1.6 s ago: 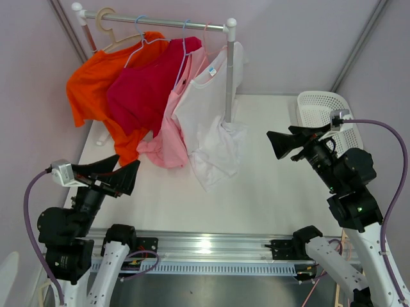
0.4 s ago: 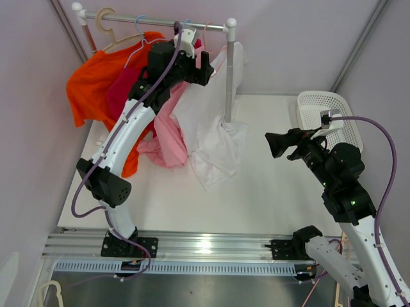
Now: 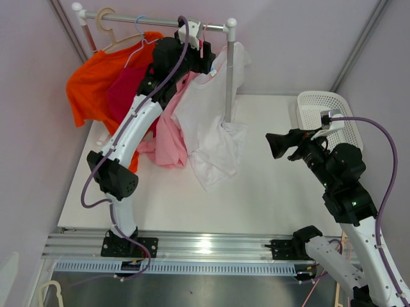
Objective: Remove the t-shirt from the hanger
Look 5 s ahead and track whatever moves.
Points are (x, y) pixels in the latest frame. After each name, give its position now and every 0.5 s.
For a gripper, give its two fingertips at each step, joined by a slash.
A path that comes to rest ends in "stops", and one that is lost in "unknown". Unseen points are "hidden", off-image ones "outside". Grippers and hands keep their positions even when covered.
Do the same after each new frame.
white t-shirt: (211, 121) (207, 114) (203, 114) (200, 151) (199, 170) (203, 170) (212, 174) (215, 179) (231, 177) (277, 158) (334, 123)
pink wire hanger: (208, 69) (199, 62) (188, 64) (180, 102) (185, 107) (181, 113) (148, 157) (135, 155) (163, 115) (190, 93) (200, 77)
robot's left gripper: (199, 49)/(215, 56) (213, 55)/(213, 55) (187, 48)/(187, 48) (175, 86)/(175, 86) (176, 91)/(176, 91) (184, 82)/(184, 82) (160, 160)/(160, 160) (133, 144)/(133, 144) (176, 74)/(176, 74) (196, 71)/(196, 71) (208, 55)/(208, 55)
robot's right gripper: (267, 133)/(289, 130) (269, 134)/(291, 130) (260, 135)/(281, 130) (200, 184)/(210, 162) (180, 183)/(180, 183) (192, 211)/(192, 211) (209, 148)/(209, 148) (204, 175)/(224, 170) (213, 187)/(214, 187) (307, 115)/(308, 116) (352, 110)/(352, 111)

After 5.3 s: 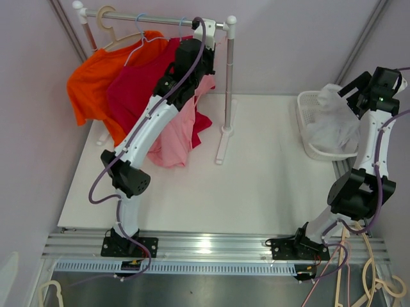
white t-shirt: (334, 123) (330, 130) stops
pink t-shirt: (177, 115) (177, 115) (177, 115) (177, 115) (177, 115) (177, 115) (177, 114) (177, 112) (168, 109) (168, 131) (168, 134)
pink wire hanger: (206, 70) (208, 65) (215, 69) (216, 74) (217, 74) (216, 74) (218, 75) (221, 75) stops
blue wire hanger: (180, 68) (180, 68) (180, 68) (180, 68) (180, 68) (180, 68) (180, 67) (178, 64) (158, 67) (157, 90) (156, 92)
robot's left gripper: (210, 55)/(210, 55) (210, 45)/(210, 45) (211, 52)/(224, 56) (149, 44)/(179, 48) (168, 56)/(193, 60) (169, 43)/(188, 46) (177, 48)/(186, 49) (184, 45)/(184, 45) (157, 45)/(157, 45) (151, 70)/(151, 70) (149, 77)/(149, 77)
robot's right gripper: (343, 96)/(359, 114) (342, 96)/(358, 115) (330, 93)/(349, 110) (298, 91)/(320, 102) (292, 97)/(313, 107) (291, 99)/(313, 109) (291, 99)/(313, 108) (291, 99)/(313, 109) (278, 103)/(300, 109) (190, 177)/(202, 158) (163, 177)/(163, 177)

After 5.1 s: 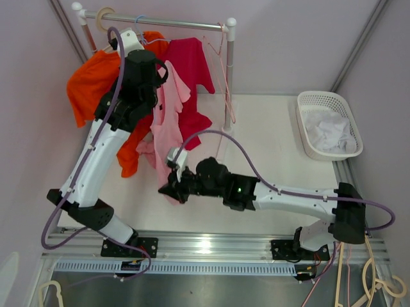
pink t-shirt: (167, 132) (171, 153) (177, 160) (277, 112) (340, 102) (329, 107) (325, 121) (320, 124) stops
blue wire hanger: (156, 91) (138, 111) (90, 178) (130, 138) (145, 90) (157, 78) (171, 65) (186, 58) (198, 66) (199, 69) (199, 72)
robot's left gripper: (149, 70)/(149, 70) (152, 87)/(152, 87) (84, 141)/(84, 141) (137, 107)/(137, 107) (146, 60)/(146, 60) (160, 54)/(160, 54) (173, 38)/(173, 38) (194, 37)/(194, 37) (196, 47)/(207, 48) (140, 54)/(164, 57) (132, 46)/(153, 49)
robot's right gripper: (159, 190)/(159, 190) (172, 200)/(172, 200) (192, 143)/(192, 143) (317, 14)/(317, 14) outside (364, 48)/(365, 49) (338, 41)/(359, 58) (331, 48)/(354, 64) (327, 48)/(350, 63) (313, 51)/(336, 64) (296, 55)/(319, 66)

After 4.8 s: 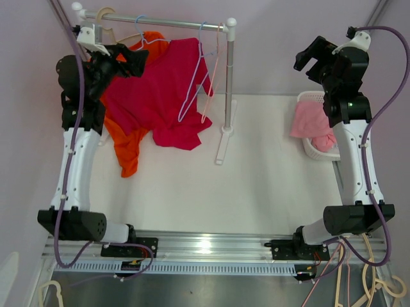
crimson t-shirt: (161, 95) (161, 95) (161, 95) (166, 95) (173, 101) (168, 123) (167, 135) (171, 142) (172, 142) (176, 152) (223, 140)
blue wire hanger: (196, 72) (204, 72) (206, 73) (203, 70) (206, 72) stops
blue wire hanger: (150, 56) (150, 56) (150, 56) (153, 54) (153, 63) (142, 83) (139, 94) (147, 91) (140, 105) (122, 148) (129, 148)
robot's left gripper: (124, 46)/(148, 51) (129, 33)/(149, 36) (138, 39)/(151, 40) (147, 38)/(147, 38) (155, 44)/(155, 44) (130, 68)/(130, 68) (131, 78)/(131, 78) (137, 71)/(137, 71) (141, 80)/(141, 80) (126, 129)/(126, 129) (122, 120)/(122, 120)
robot's right gripper: (299, 55)/(322, 66) (295, 57)/(319, 67) (292, 60)/(316, 69) (289, 64)/(313, 73) (279, 70)/(303, 76) (201, 138)/(217, 118) (159, 182)/(170, 159) (162, 187)/(162, 187) (178, 193)/(178, 193) (183, 160)/(183, 160) (257, 107)/(257, 107)

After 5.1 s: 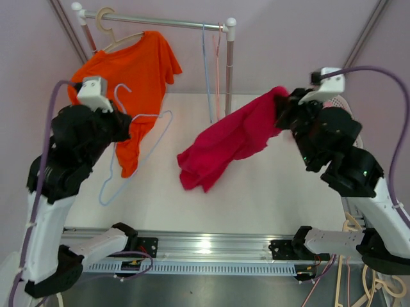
crimson t-shirt: (232, 137) (325, 120) (341, 106) (330, 125) (330, 128) stops
blue wire hanger: (132, 144) (146, 91) (161, 75) (168, 67) (174, 59) (182, 65) (181, 64) (189, 63) (188, 61) (181, 60) (181, 60)
robot's left gripper: (130, 116)/(130, 116) (144, 70)/(144, 70) (158, 54)/(158, 54) (166, 46)/(166, 46) (174, 38)/(174, 38) (182, 47)/(182, 47) (177, 40)/(178, 40) (180, 43)/(191, 44) (177, 43)/(195, 45) (110, 46)/(137, 44) (102, 47)/(127, 46)
robot's right gripper: (275, 95)/(275, 95) (332, 14)/(332, 14) outside (341, 69)/(359, 82) (348, 43)/(369, 59) (337, 56)/(358, 69) (336, 53)/(358, 67) (335, 55)/(356, 68) (331, 55)/(353, 68) (325, 58)/(346, 71) (316, 61)/(338, 72)

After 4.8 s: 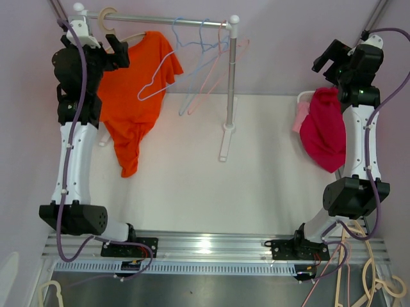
orange t-shirt: (126, 93) (126, 93) (126, 93) (126, 95) (128, 97) (133, 136) (133, 148) (138, 167) (145, 166) (151, 174) (168, 180)
beige plastic hanger: (117, 50) (117, 50) (115, 49) (112, 48) (102, 51) (102, 97) hidden (131, 113) (127, 111) (113, 162) (101, 187)
robot's left gripper: (99, 44)/(126, 43) (102, 42)/(127, 41) (116, 33)/(116, 33) (114, 32)/(114, 32) (101, 33)/(101, 33) (95, 75)/(95, 75) (100, 90)/(100, 90) (115, 83)/(115, 83) (117, 76)/(117, 76) (117, 130)/(117, 130) (104, 152)/(104, 152)
robot's right gripper: (317, 61)/(338, 73) (316, 61)/(338, 72) (316, 64)/(337, 75) (313, 67)/(335, 77) (295, 66)/(319, 72) (183, 166)/(195, 142) (141, 181)/(151, 156) (150, 189)/(150, 189) (167, 196)/(167, 196) (172, 150)/(172, 150) (213, 156)/(213, 156)

